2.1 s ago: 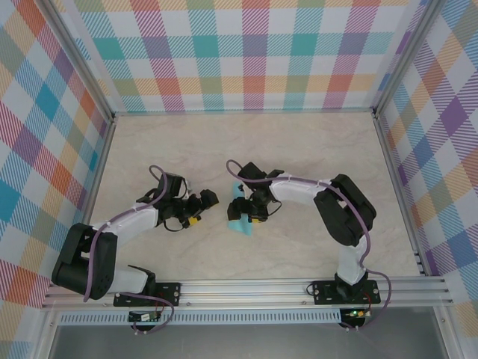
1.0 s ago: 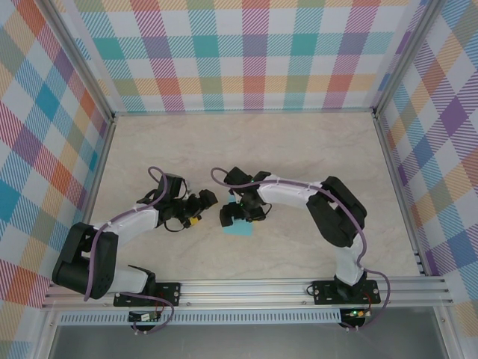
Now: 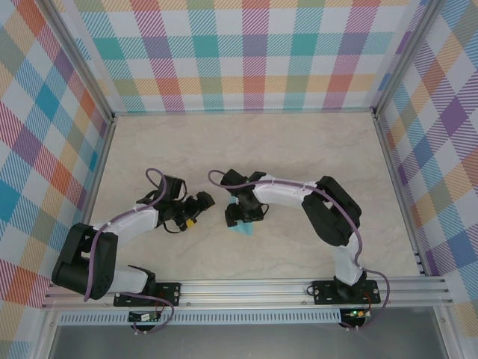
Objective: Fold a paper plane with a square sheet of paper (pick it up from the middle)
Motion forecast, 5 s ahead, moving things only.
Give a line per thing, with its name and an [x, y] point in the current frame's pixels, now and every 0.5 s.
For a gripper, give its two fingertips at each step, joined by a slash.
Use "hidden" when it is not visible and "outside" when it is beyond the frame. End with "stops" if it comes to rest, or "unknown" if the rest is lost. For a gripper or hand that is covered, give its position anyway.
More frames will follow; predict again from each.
robot's left gripper: [196, 220]/[212, 205] [203, 217]/[217, 203] [208, 216]/[220, 203] [208, 217]/[221, 204] [219, 217]/[224, 212] [229, 222]/[230, 221] [231, 222]/[231, 222] [231, 222]/[232, 222] [236, 213]/[239, 210] [243, 213]/[246, 210] [243, 211]/[246, 208]
robot's right gripper: [235, 224]/[251, 221] [234, 221]/[251, 220] [236, 221]/[251, 220] [236, 221]/[251, 221] [237, 219]/[251, 220] [237, 218]/[251, 220] [239, 210]/[253, 214] [245, 200]/[253, 203] [243, 201]/[250, 203] [245, 199]/[253, 201] [250, 205]/[260, 210]

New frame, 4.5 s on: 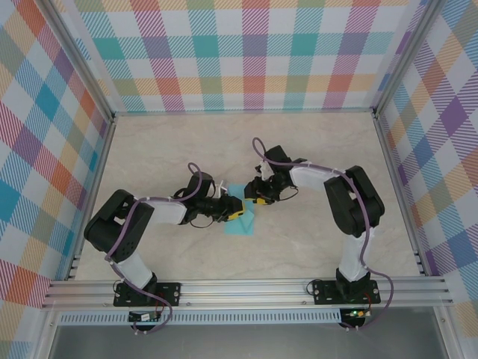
robot's right gripper: [245, 199]/[253, 201] [250, 205]/[260, 210] [251, 207]/[255, 210] [250, 204]/[251, 204] [249, 206]/[249, 206] [249, 206]/[249, 206] stops

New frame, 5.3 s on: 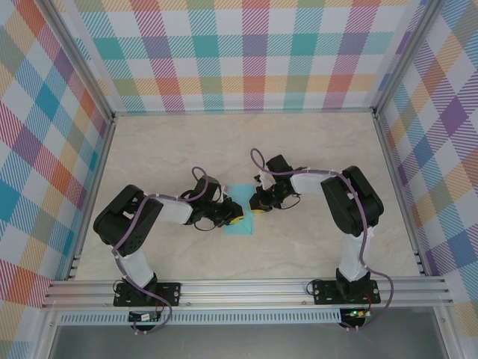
robot's left gripper: [243, 217]/[245, 216] [244, 214]/[246, 213] [245, 214]/[246, 213] [244, 215]/[246, 213] [244, 217]/[245, 215] [243, 217]/[245, 216] [243, 217]/[244, 216] [242, 217]/[243, 216] [240, 217]/[242, 216] [240, 213]/[241, 212] [228, 209]/[229, 208]
robot's right gripper: [250, 210]/[250, 210] [249, 209]/[250, 209] [249, 209]/[250, 209] [250, 209]/[250, 209] [249, 209]/[250, 210] [249, 209]/[250, 209] [250, 199]/[254, 199] [248, 209]/[250, 209] [250, 212]/[250, 213] stops

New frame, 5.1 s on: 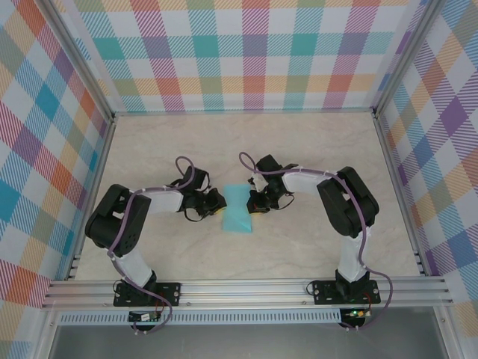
robot's left gripper: [224, 207]/[225, 206] [232, 202]/[233, 201] [233, 210]/[234, 210] stops
robot's right gripper: [250, 213]/[251, 213] [250, 213]/[251, 213] [250, 212]/[251, 212] [240, 209]/[240, 209] [240, 221]/[240, 221] [242, 224]/[242, 224] [244, 226]/[244, 226] [244, 228]/[244, 228] [250, 231]/[250, 231] [237, 221]/[238, 221] [238, 226]/[238, 226]

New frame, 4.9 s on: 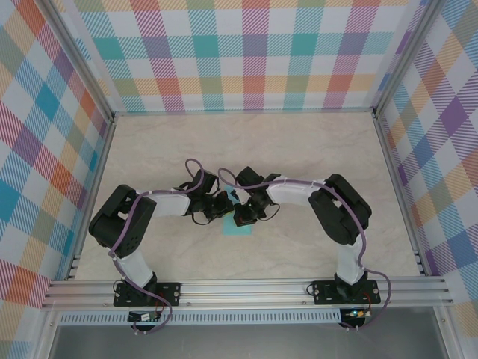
robot's left gripper: [232, 211]/[232, 211] [232, 211]/[232, 211] [232, 211]/[232, 211] [233, 211]/[233, 211] [235, 208]/[236, 207] [241, 220]/[241, 219] [226, 208]/[226, 208] [229, 198]/[229, 198] [236, 214]/[236, 214] stops
robot's right gripper: [238, 226]/[238, 226] [245, 230]/[245, 230] [253, 234]/[253, 234] [245, 225]/[245, 225] [249, 228]/[249, 228] [249, 228]/[249, 228] [249, 228]/[249, 228] [249, 228]/[249, 228] [246, 224]/[247, 224] [239, 216]/[239, 216] [248, 230]/[248, 230]

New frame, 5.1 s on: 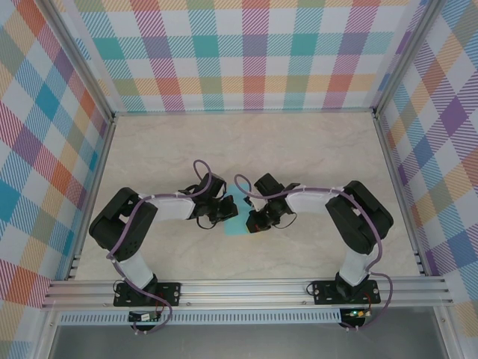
light blue paper sheet: [238, 209] [238, 209] [238, 209] [238, 207] [238, 207] [221, 199] [205, 190] [206, 190] [215, 201] [218, 202] [221, 199]
robot's left gripper: [235, 214]/[235, 214] [235, 212]/[237, 211] [222, 209]/[235, 202] [228, 214]/[238, 206] [235, 214]/[241, 209] [236, 205]/[236, 205] [209, 176]/[209, 176] [211, 188]/[211, 188] [232, 202]/[238, 203] [240, 210]/[253, 211] [237, 202]/[246, 201]
robot's right gripper: [249, 232]/[249, 232] [251, 225]/[253, 224] [243, 207]/[251, 208] [246, 203]/[246, 204] [248, 204]/[248, 204] [251, 185]/[267, 188] [270, 176]/[293, 183] [286, 183]/[309, 194] [290, 188]/[313, 201] [283, 189]/[303, 201] [256, 186]/[262, 189]

